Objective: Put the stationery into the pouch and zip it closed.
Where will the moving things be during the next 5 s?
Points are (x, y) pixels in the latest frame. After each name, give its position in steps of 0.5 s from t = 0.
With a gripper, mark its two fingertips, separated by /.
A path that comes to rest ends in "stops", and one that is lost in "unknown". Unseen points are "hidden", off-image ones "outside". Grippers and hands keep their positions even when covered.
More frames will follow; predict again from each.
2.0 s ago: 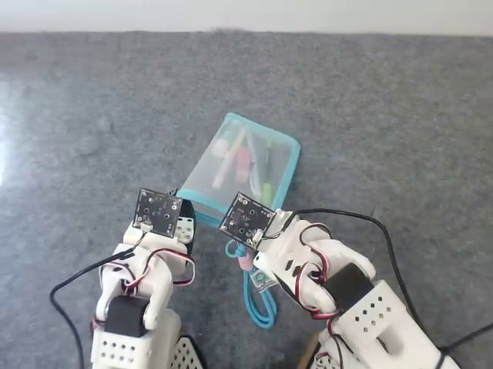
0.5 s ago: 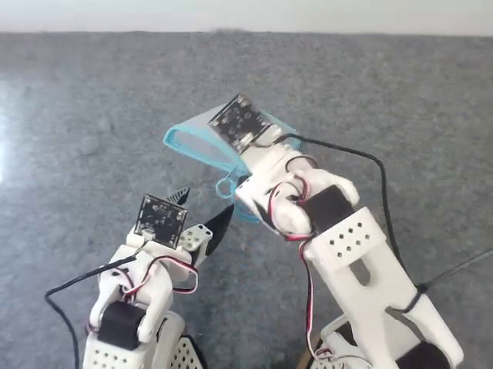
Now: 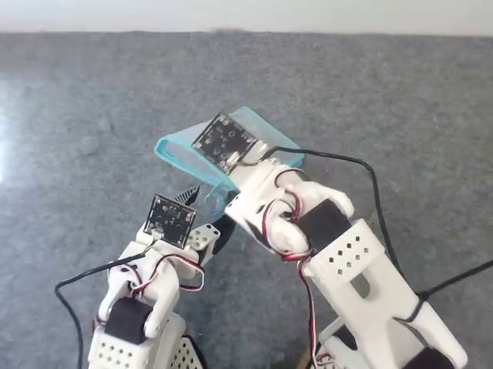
left gripper: (200, 185)/(239, 194) (197, 187)/(203, 190) (196, 186)/(202, 190) (194, 186)/(202, 190) (194, 185)/(202, 190) (196, 185)/(204, 190) (200, 185)/(206, 190) (193, 186)/(200, 190) (186, 187)/(193, 191) (184, 186)/(191, 189) (181, 184)/(188, 188)
right gripper: (226, 181)/(232, 175) (223, 188)/(229, 182) (223, 199)/(230, 191) (223, 210)/(232, 201) (230, 224)/(243, 210) (215, 222)/(246, 188) (210, 201)/(232, 179) (214, 199)/(228, 183) (217, 196)/(225, 188) (213, 210)/(229, 184) (209, 224)/(233, 181)

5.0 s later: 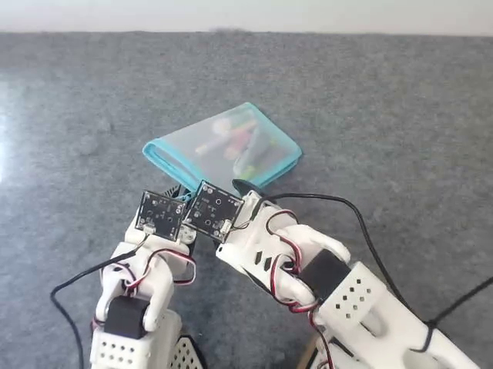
translucent mesh pouch with blue trim: (226, 152) (229, 151) (230, 151) (230, 156) (231, 159) (233, 162) (233, 166) (232, 164) (231, 162) (230, 157) (232, 156)
left gripper: (181, 184)/(188, 188) (190, 183)/(197, 187) (190, 188)/(197, 192) (171, 184)/(178, 188) (182, 189)/(189, 192) (193, 193)/(200, 196) (206, 196)/(212, 201) (201, 194)/(208, 198) (199, 194)/(206, 198) stops
right gripper: (209, 224)/(233, 181) (210, 192)/(221, 178) (213, 187)/(219, 180) (219, 195)/(225, 188) (218, 211)/(235, 186) (217, 228)/(245, 184) (223, 262)/(250, 209) (208, 248)/(246, 198) (213, 232)/(237, 194) (218, 210)/(232, 193) (227, 199)/(233, 192)

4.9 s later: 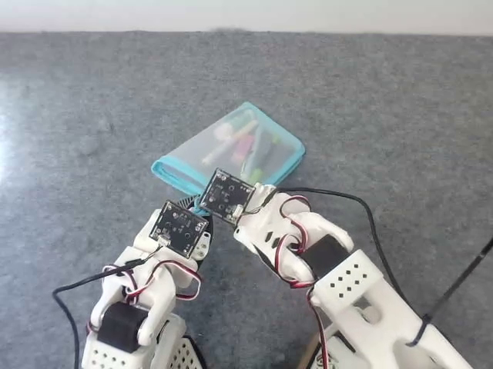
translucent mesh pouch with blue trim: (232, 155) (233, 159) (236, 170) (237, 184) (237, 184) (238, 184) (239, 179) (238, 176) (242, 179) (253, 186) (269, 195)
left gripper: (200, 194)/(206, 198) (185, 188)/(193, 192) (179, 185)/(186, 190) (169, 186)/(177, 190) (173, 186)/(180, 191) (176, 187)/(183, 191) (181, 189)/(188, 193) (181, 188)/(188, 192) (181, 190)/(187, 194) (183, 193)/(189, 196) (186, 195)/(193, 198)
right gripper: (226, 199)/(232, 192) (232, 201)/(238, 194) (246, 216)/(252, 208) (263, 236)/(272, 224) (237, 247)/(252, 221) (212, 258)/(233, 217) (211, 241)/(237, 205) (217, 220)/(228, 205) (226, 218)/(232, 210) (241, 225)/(247, 217) (260, 234)/(266, 227)

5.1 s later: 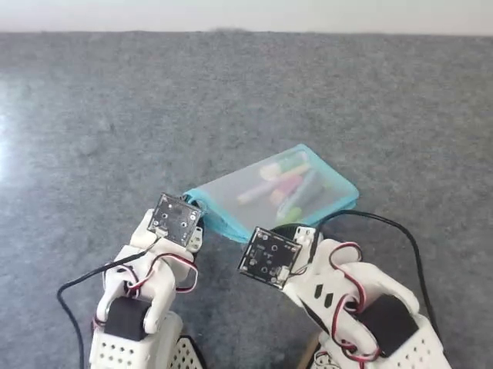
translucent mesh pouch with blue trim: (273, 197) (260, 201) (266, 191) (268, 192) (270, 191) (271, 189) (273, 191) (281, 194) (282, 196) (273, 199) (272, 196)
left gripper: (187, 195)/(193, 198) (187, 197)/(193, 200) (193, 181)/(201, 185) (208, 179)/(215, 183) (210, 179)/(216, 183) (209, 180)/(216, 184) (206, 182)/(213, 186) (196, 181)/(203, 185) (193, 181)/(200, 185) (193, 186)/(199, 189) (199, 188)/(205, 191)
right gripper: (264, 236)/(270, 229) (273, 235)/(279, 226) (242, 258)/(265, 196) (224, 264)/(245, 215) (229, 247)/(253, 202) (240, 227)/(254, 198) (253, 216)/(259, 209) (261, 225)/(266, 218) (260, 232)/(265, 224) (254, 245)/(258, 232) (257, 240)/(261, 227)

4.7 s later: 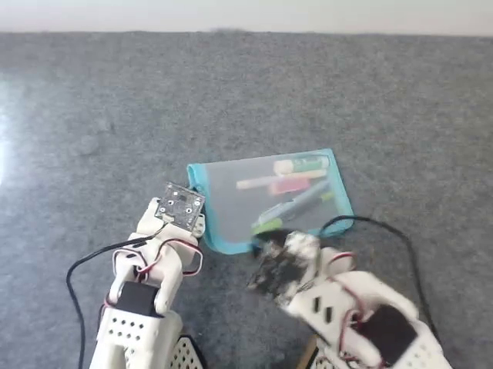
translucent mesh pouch with blue trim: (270, 201) (273, 192) (277, 184) (282, 173) (284, 187) (271, 201) (272, 201) (278, 198) (285, 189) (298, 166) (307, 180)
left gripper: (193, 188)/(199, 191) (202, 188)/(209, 191) (211, 188)/(219, 192) (223, 192)/(231, 196) (216, 187)/(224, 192) (189, 175)/(196, 179) (191, 177)/(199, 181) (201, 181)/(209, 185) (212, 188)/(220, 192) (226, 203)/(232, 207) (237, 208)/(244, 213)
right gripper: (252, 251)/(256, 235) (260, 233)/(265, 221) (268, 216)/(274, 207) (285, 197)/(291, 192) (291, 204)/(296, 199) (296, 220)/(301, 216) (281, 230)/(288, 215) (259, 238)/(272, 211) (255, 232)/(268, 202) (303, 192)/(309, 188) (305, 218)/(313, 213)

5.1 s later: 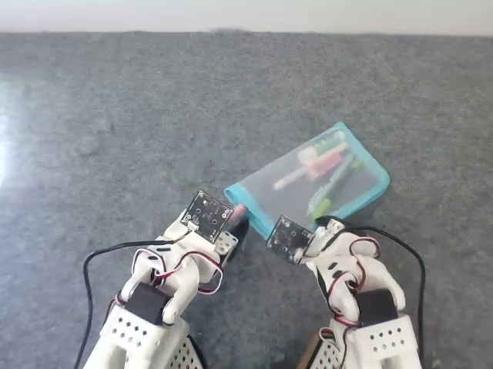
translucent mesh pouch with blue trim: (308, 184) (334, 176) (322, 178) (321, 185) (321, 185) (321, 185) (321, 185) (321, 185) (322, 184) (324, 178) (330, 155)
left gripper: (240, 210)/(247, 216) (250, 228)/(253, 231) (241, 221)/(246, 227) (236, 217)/(250, 227) (228, 212)/(246, 225) (227, 210)/(247, 224) (236, 213)/(253, 226) (240, 219)/(250, 227) (244, 219)/(248, 224) (244, 195)/(250, 200) (267, 155)/(273, 160)
right gripper: (306, 227)/(315, 220) (339, 209)/(377, 190) (333, 211)/(374, 201) (325, 227)/(376, 202) (316, 224)/(364, 202) (315, 222)/(362, 201) (323, 221)/(371, 200) (323, 223)/(371, 202) (323, 224)/(371, 204) (323, 224)/(371, 204) (327, 228)/(398, 191)

